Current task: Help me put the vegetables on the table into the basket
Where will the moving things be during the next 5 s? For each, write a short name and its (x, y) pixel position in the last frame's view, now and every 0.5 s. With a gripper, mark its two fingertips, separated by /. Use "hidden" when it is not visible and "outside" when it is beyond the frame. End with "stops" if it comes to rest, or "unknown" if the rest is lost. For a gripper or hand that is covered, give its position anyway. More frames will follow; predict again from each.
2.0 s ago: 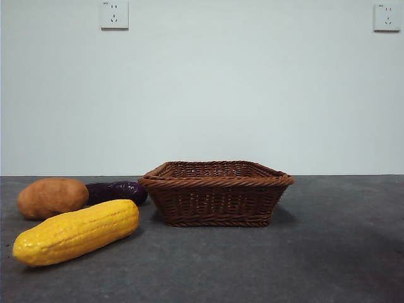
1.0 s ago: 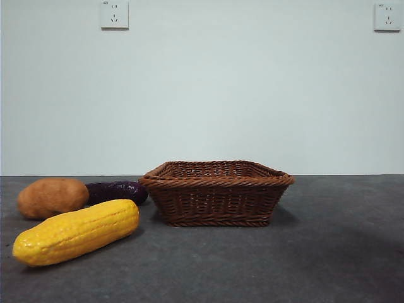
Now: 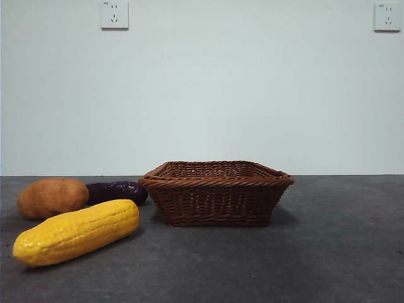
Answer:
brown wicker basket: (217, 193) (217, 193) (217, 193) (217, 193) (217, 193) (217, 193) (217, 193) (217, 193) (228, 160) (251, 92) (293, 15)
right gripper: outside outside outside outside outside (289, 67)/(336, 96) (255, 130)/(300, 150) (244, 176)/(280, 190) (256, 151)/(278, 158) (269, 77)/(279, 80) outside

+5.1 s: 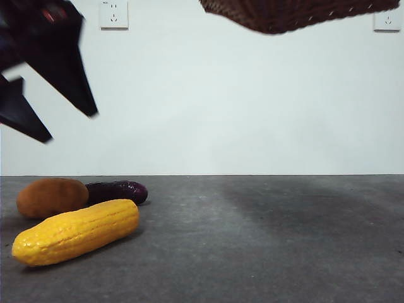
brown wicker basket: (298, 5) (298, 1) (302, 3) (299, 33) (271, 130) (213, 173) (213, 175) (271, 111) (296, 39) (306, 35) (308, 36)
yellow corn cob: (76, 232) (76, 232) (74, 226) (73, 139) (75, 17) (184, 73) (214, 159) (283, 111) (311, 34) (325, 30) (327, 32)
left gripper: (49, 141)/(94, 115) (74, 214)/(119, 212) (84, 222)/(117, 226) (90, 174)/(125, 175) outside (183, 73)/(233, 63) (193, 151)/(253, 144) (85, 51)/(115, 48) (36, 103)/(56, 100) (49, 179)/(67, 179) (50, 199)/(69, 203)
right gripper: outside outside outside outside (285, 104)/(293, 107) (227, 138)/(235, 142) (227, 138)/(235, 142) (279, 85)/(287, 88) outside outside outside

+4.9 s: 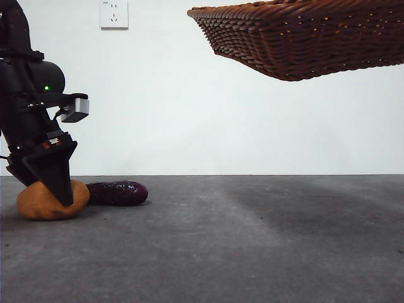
brown wicker basket: (307, 35) (310, 39) (308, 128) (241, 127) (244, 139) (266, 134) (308, 40) (314, 38) (314, 38) (313, 52) (307, 126)
yellow corn cob: (326, 32) (329, 35) (325, 126) (245, 123) (249, 135) (270, 130) (320, 36) (330, 33) (330, 33) (330, 46) (331, 117)
orange-brown potato: (53, 199) (51, 177) (37, 8) (178, 38) (219, 103) (232, 109) (297, 20) (312, 19) (312, 19) (311, 31) (303, 100)
purple eggplant: (103, 193) (103, 193) (103, 193) (103, 193) (103, 193) (103, 193) (103, 193) (103, 193) (101, 194) (84, 170) (54, 30)
left gripper: (50, 202)/(69, 206) (50, 178)/(69, 181) outside (167, 48)/(205, 32) (191, 117)/(246, 110) (136, 49)/(169, 38) (112, 127)/(116, 129) (114, 188)/(118, 191) (112, 202)/(118, 208) (106, 200)/(110, 205) outside
right gripper: outside outside (322, 111)/(330, 114) (254, 104)/(262, 108) (256, 108)/(264, 112) (272, 107)/(280, 111) outside outside outside outside (323, 116)/(331, 119)

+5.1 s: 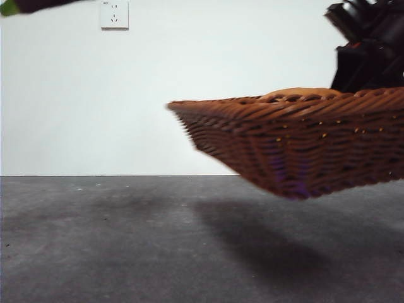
brown wicker basket: (306, 141) (230, 136) (235, 145) (252, 134) (306, 114) (333, 181) (334, 199) stops
yellow corn cob: (331, 131) (243, 120) (250, 130) (264, 123) (314, 108) (347, 177) (347, 198) stops
orange-brown potato: (302, 114) (199, 101) (199, 109) (210, 103) (279, 92) (313, 165) (317, 185) stops
purple eggplant: (47, 1) (156, 66) (155, 104) hidden hidden (297, 165) hidden hidden hidden hidden hidden
left gripper: outside (177, 71)/(169, 71) (182, 100)/(173, 104) (152, 19)/(168, 6) outside outside outside outside outside outside outside
right gripper: (323, 116)/(331, 119) (245, 104)/(252, 108) (245, 107)/(252, 111) (260, 99)/(268, 103) (323, 92)/(330, 95) (353, 165)/(359, 167) (352, 186)/(367, 191) (352, 137)/(383, 145) (393, 8)/(403, 1) outside outside

